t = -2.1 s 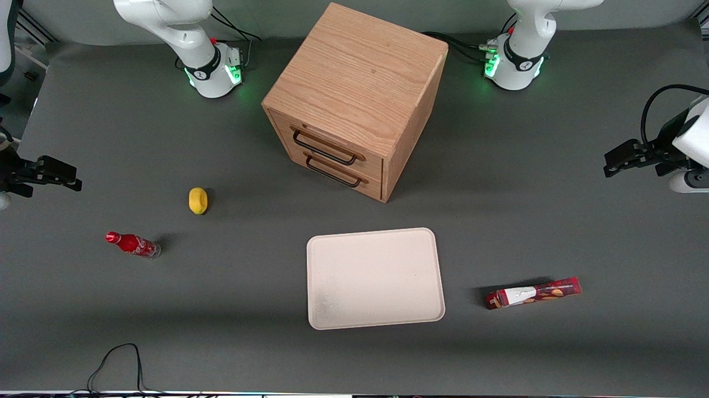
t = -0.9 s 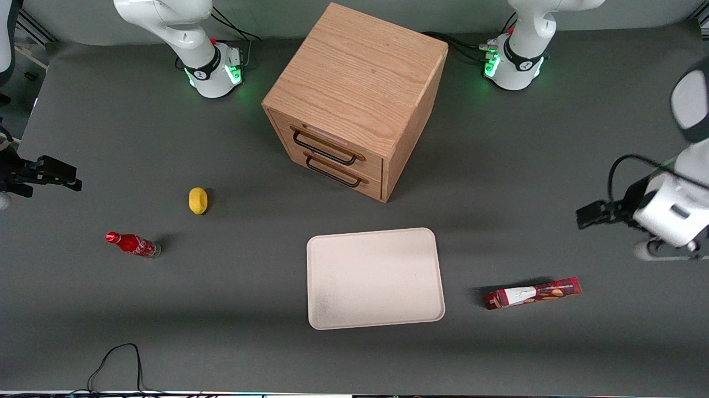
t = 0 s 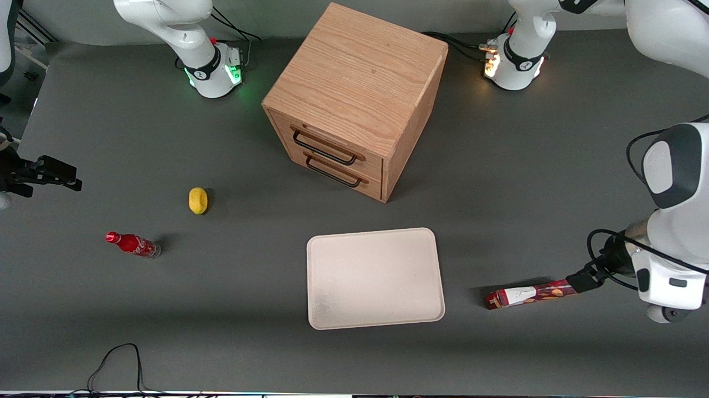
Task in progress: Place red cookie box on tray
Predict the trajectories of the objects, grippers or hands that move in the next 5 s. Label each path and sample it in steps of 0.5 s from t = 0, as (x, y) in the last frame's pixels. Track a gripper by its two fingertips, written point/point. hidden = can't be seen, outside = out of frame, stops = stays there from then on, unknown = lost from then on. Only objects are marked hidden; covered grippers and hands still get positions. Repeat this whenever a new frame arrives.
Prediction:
red cookie box: (533, 293) (533, 293) (533, 293) (533, 293) (533, 293) (533, 293) (536, 293) (541, 293) (547, 292) (586, 258) (586, 242)
gripper: (571, 281)/(602, 256) (588, 291)/(590, 249) (586, 299)/(570, 258) (559, 307)/(544, 271) (548, 311)/(534, 278) (541, 307)/(528, 274) (537, 302)/(528, 279) (533, 291)/(532, 290) (547, 291)/(546, 290) (594, 256)/(594, 255) (594, 238)/(594, 237)

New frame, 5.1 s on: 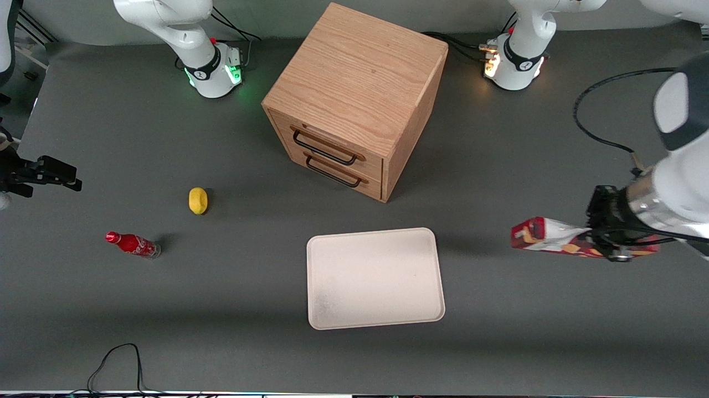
red cookie box: (585, 240) (510, 227) (453, 216) (437, 219) (426, 250) (427, 267) (432, 271) stops
gripper: (582, 237)/(582, 236) (490, 224)/(491, 223) (447, 211)/(449, 211) (435, 216)/(436, 216) (423, 251)/(424, 251) (424, 266)/(425, 266) (430, 270)/(431, 270) (428, 272)/(429, 272) (417, 276)/(440, 271) (423, 247)/(459, 240) (441, 194)/(484, 187)

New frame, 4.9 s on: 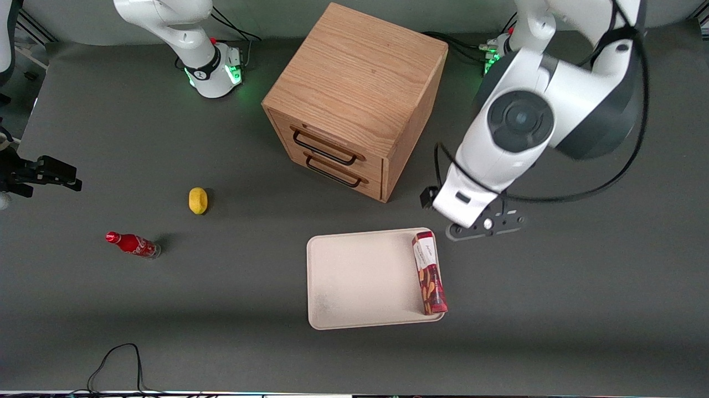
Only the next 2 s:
gripper: (435, 206)/(476, 199) (478, 186)/(522, 175) (583, 172)/(630, 165) (600, 174)/(646, 170) (609, 179)/(655, 174)

